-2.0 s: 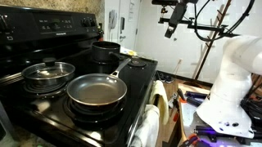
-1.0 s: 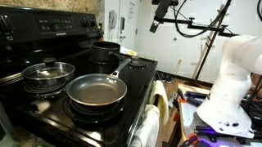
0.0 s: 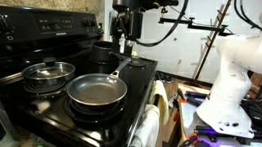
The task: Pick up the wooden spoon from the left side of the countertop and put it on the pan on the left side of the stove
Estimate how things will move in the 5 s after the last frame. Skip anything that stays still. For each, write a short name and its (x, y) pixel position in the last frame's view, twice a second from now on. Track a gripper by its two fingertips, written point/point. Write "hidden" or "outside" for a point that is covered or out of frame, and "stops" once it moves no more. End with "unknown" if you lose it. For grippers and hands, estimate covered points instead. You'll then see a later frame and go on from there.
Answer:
gripper: (116, 51)/(127, 55) (116, 56)/(129, 62) (105, 76)/(125, 83) (84, 95)/(111, 101) (68, 103)/(97, 112) outside outside outside outside outside outside

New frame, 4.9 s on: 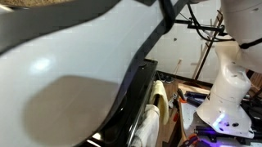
slotted wooden spoon: hidden hidden hidden hidden (83, 145) (79, 133) (70, 115) (76, 108) (86, 83) (96, 80) (106, 77)
gripper: outside outside outside outside (92, 122)/(102, 124) (101, 93)/(109, 94) (108, 71)/(115, 72) (111, 69)/(117, 70) (115, 55)/(120, 57) (120, 54)/(124, 56) (135, 64)/(138, 66)

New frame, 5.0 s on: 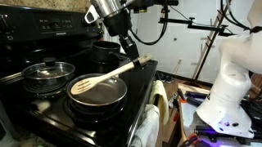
slotted wooden spoon: (106, 77) (109, 74) (102, 87) (112, 85) (124, 88) (126, 88) (120, 87) (116, 88) (115, 89) stops
gripper: (135, 64)/(138, 66) (139, 63)/(141, 67) (135, 76)/(138, 80) (144, 73)/(147, 76) (157, 79)/(161, 82) (159, 80)/(163, 83) (148, 80)/(151, 82) (147, 81)/(150, 84) (143, 82)/(146, 85) (143, 83)/(145, 85) (139, 78)/(143, 81)

